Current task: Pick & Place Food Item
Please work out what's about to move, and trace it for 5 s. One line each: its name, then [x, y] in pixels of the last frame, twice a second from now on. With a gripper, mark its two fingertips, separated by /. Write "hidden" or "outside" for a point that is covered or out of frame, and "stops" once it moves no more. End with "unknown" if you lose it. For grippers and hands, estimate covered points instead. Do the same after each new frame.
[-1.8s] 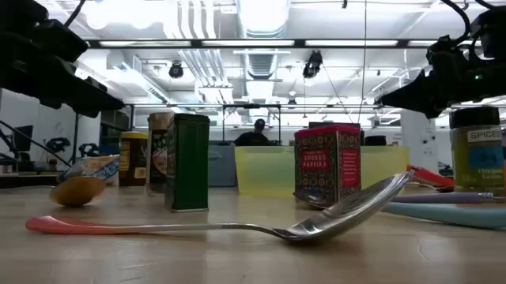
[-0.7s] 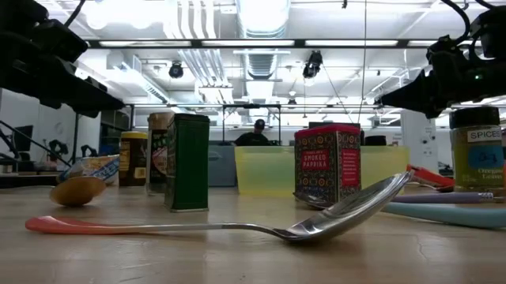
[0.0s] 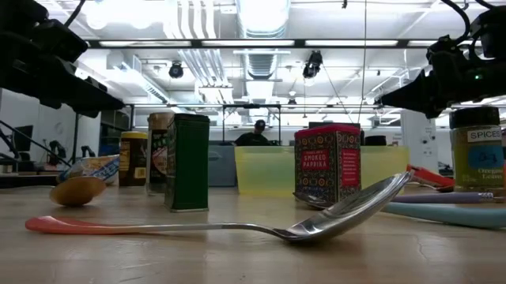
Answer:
robot's right gripper: [381, 101]/[382, 103] [381, 101]/[382, 103] [381, 100]/[382, 103] [385, 99]/[384, 102] [373, 89]/[373, 93] [392, 104]/[390, 104] [401, 121]/[399, 120] [409, 135]/[402, 129] [406, 152]/[396, 140] [404, 164]/[394, 150] [403, 173]/[397, 158]

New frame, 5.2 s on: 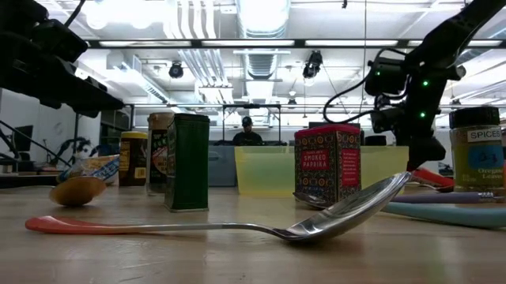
red ramen packet: [430, 178] [430, 180] [430, 179] [430, 179] [430, 178] [425, 171] [408, 153] [391, 123] [368, 95] [341, 97] [330, 132]
robot's right gripper: [403, 175]/[398, 161] [402, 187]/[396, 173] [399, 182]/[395, 171] [400, 180]/[399, 176] [402, 179]/[402, 179] [400, 165]/[400, 164] [387, 140]/[387, 140] [378, 108]/[378, 108] [356, 64]/[356, 64] [331, 84]/[331, 84] [320, 118]/[320, 117]

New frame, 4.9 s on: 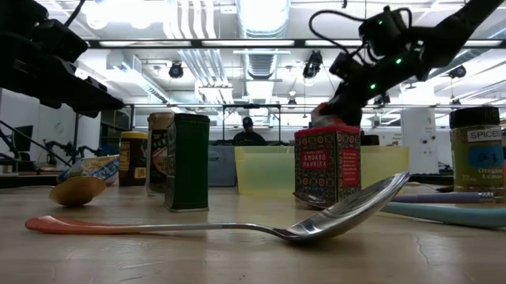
robot's right gripper: [320, 113]/[320, 113] [317, 135]/[318, 135] [317, 144]/[317, 144] [315, 144]/[321, 139] [310, 114]/[318, 111] [334, 109]/[340, 110] [357, 73]/[355, 81] [402, 64]/[398, 81] outside outside outside

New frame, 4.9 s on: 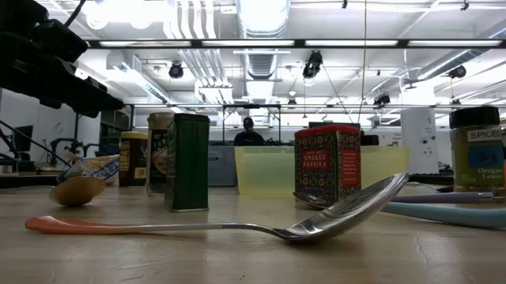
robot's right gripper: outside outside outside outside outside outside outside outside outside outside [340, 14]/[340, 14]

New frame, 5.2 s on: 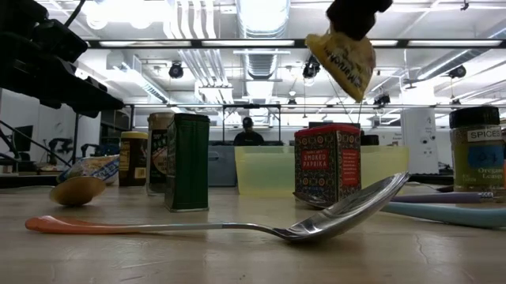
yellow ramen packet: [345, 62] [311, 79] [285, 93] [282, 111] [283, 132] [291, 150] [292, 159] hidden hidden hidden hidden
robot's right gripper: [335, 29]/[335, 29] [295, 53]/[295, 53] [279, 72]/[279, 72] [278, 92]/[279, 92] [285, 110]/[285, 110] [289, 135]/[290, 135] [284, 137]/[284, 137] [279, 135]/[288, 136] [274, 103]/[283, 107] [306, 52]/[310, 60] [352, 43]/[351, 54]

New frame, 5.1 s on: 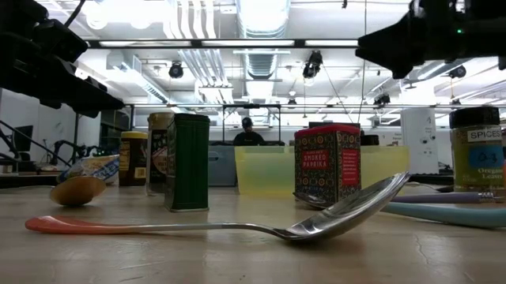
robot's left gripper: [122, 107]/[110, 101] [122, 107]/[110, 101] [122, 107]/[110, 101] [122, 107]/[110, 101] [122, 107]/[110, 101] [119, 101]/[115, 81] [100, 93]/[108, 77] [7, 72]/[28, 61] outside outside outside
robot's right gripper: [358, 42]/[356, 52] [358, 34]/[356, 46] [358, 29]/[355, 40] stops

